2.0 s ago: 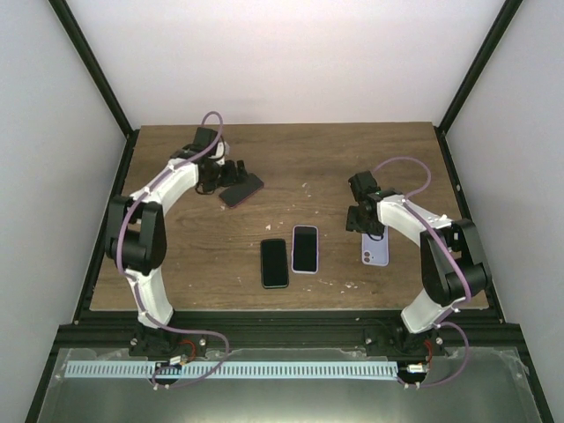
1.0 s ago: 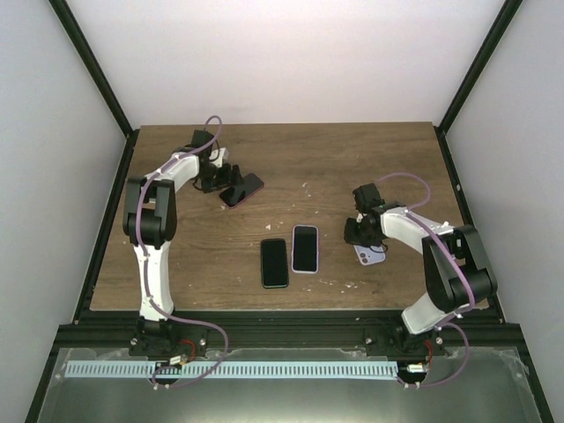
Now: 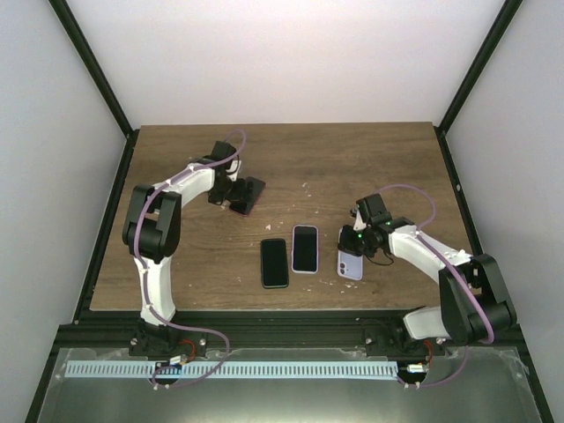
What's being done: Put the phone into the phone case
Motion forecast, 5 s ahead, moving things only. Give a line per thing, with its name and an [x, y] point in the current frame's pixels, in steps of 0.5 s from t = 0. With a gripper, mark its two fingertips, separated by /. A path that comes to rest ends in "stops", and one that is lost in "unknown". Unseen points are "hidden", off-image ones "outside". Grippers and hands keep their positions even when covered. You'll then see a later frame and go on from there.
dark phone with pink edge: [247, 196] [247, 196] [245, 196] [243, 197] [233, 205] [208, 204] [198, 211] [209, 221] [224, 239] [230, 247] [231, 250]
lavender phone case: [351, 254] [349, 256] [349, 256] [344, 256] [315, 248] [253, 254] [240, 254] [233, 259] stops
robot's left gripper: [224, 198]/[251, 198] [234, 190]/[259, 195] [233, 190]/[257, 197] [233, 192]/[253, 197] [224, 205]/[245, 207] [198, 205]/[220, 201] [189, 213]/[210, 205] [200, 226]/[219, 217] [221, 247]/[240, 238] stops
robot's right gripper: [339, 246]/[339, 246] [337, 249]/[337, 249] [337, 249]/[337, 249] [333, 249]/[333, 249] [304, 242]/[304, 242] [241, 248]/[241, 248] [228, 247]/[230, 248] [239, 228]/[249, 231] [250, 222]/[259, 225] stops

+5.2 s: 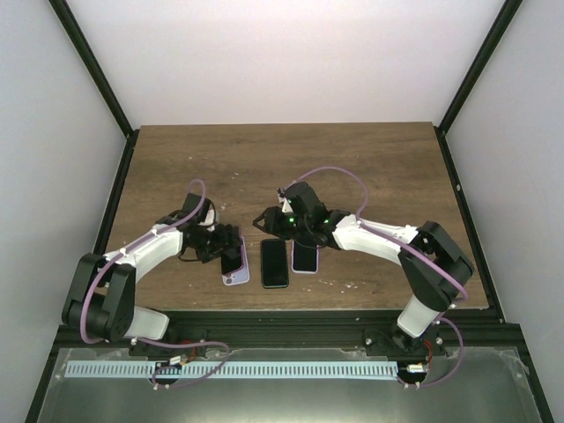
robot's left gripper: [222, 253]/[241, 243] [223, 254]/[241, 243] [224, 260]/[242, 248] [223, 259]/[242, 248] [223, 257]/[244, 245] [220, 250]/[236, 238] [218, 256]/[228, 248] [224, 258]/[232, 252] [227, 258]/[233, 252] [227, 258]/[234, 251] [223, 260]/[230, 255]
robot's right gripper: [254, 222]/[264, 226] [255, 223]/[265, 227] [257, 226]/[267, 229] [257, 225]/[267, 229] [257, 227]/[268, 231] [257, 231]/[265, 233] [243, 255]/[249, 256] [249, 260]/[250, 261] [251, 262]/[251, 262] [250, 260]/[254, 260] [245, 257]/[255, 258]

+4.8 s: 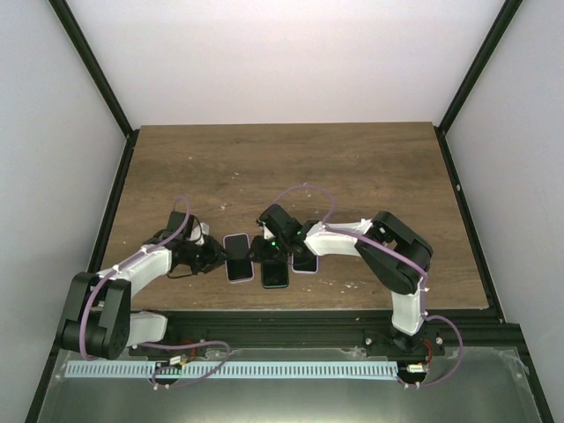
robot's right gripper: [247, 258]/[255, 258] [239, 256]/[250, 257] [236, 254]/[247, 257] [234, 253]/[243, 258] [232, 249]/[241, 254] [231, 252]/[240, 255] [234, 255]/[240, 258] [238, 260]/[242, 262] [238, 264]/[243, 268] [232, 255]/[236, 259] [236, 258]/[241, 260]

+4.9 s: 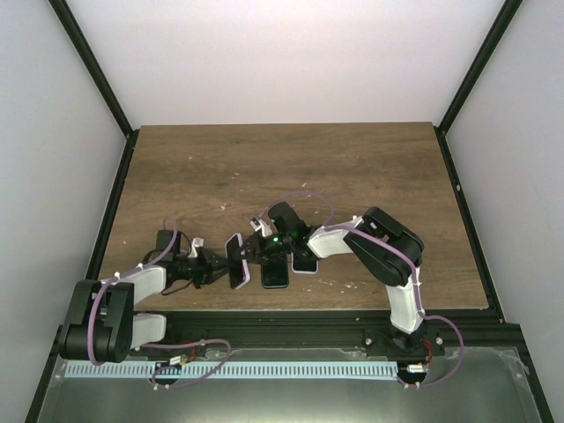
dark phone with pink edge: [236, 261] [246, 259] [247, 242] [247, 228] [252, 227] [254, 231] [254, 229] [255, 229] stops
lavender phone case: [238, 261] [246, 259] [247, 242] [247, 229] [252, 228] [254, 231] [254, 229] stops
robot's left gripper: [230, 268]/[232, 262] [226, 259]/[231, 249] [227, 244]/[231, 230] [241, 245]/[241, 233] [242, 243]/[242, 238] [243, 243]/[243, 241] [243, 241]/[243, 239] [243, 240]/[243, 238] [243, 241]/[243, 237] [241, 245]/[240, 236] [240, 242]/[240, 241]
robot's right gripper: [234, 257]/[240, 259] [242, 258]/[244, 259] [250, 234]/[251, 236] [251, 224]/[251, 226] [256, 224]/[257, 226] [255, 226]/[258, 233] [253, 240]/[256, 247] [255, 243]/[257, 250] [256, 246]/[257, 249] [255, 241]/[256, 245] [253, 238]/[255, 244]

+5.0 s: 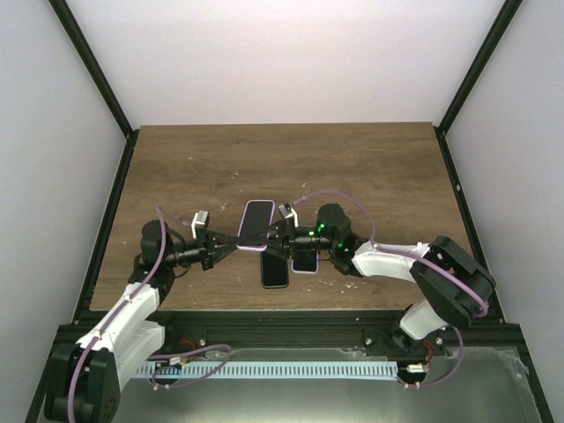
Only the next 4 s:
dark phone with pink edge: [256, 225] [256, 226] [256, 226] [253, 227] [239, 226] [236, 232] [236, 236] stops
lavender phone case: [256, 226] [256, 226] [256, 227] [253, 228] [239, 227] [236, 232] [236, 237] stops
robot's left gripper: [240, 242]/[240, 241] [240, 244]/[240, 243] [240, 243]/[241, 242] [239, 243]/[239, 242] [227, 239]/[227, 237] [226, 244]/[226, 242] [217, 251]/[226, 237] [199, 208]/[217, 195] [188, 180]/[208, 179]
robot's right gripper: [253, 238]/[255, 244] [255, 243]/[257, 247] [256, 245]/[260, 251] [259, 245]/[268, 255] [271, 240]/[287, 251] [278, 242]/[297, 250] [288, 220]/[310, 228] [304, 192]/[331, 198] [325, 173]/[355, 178]

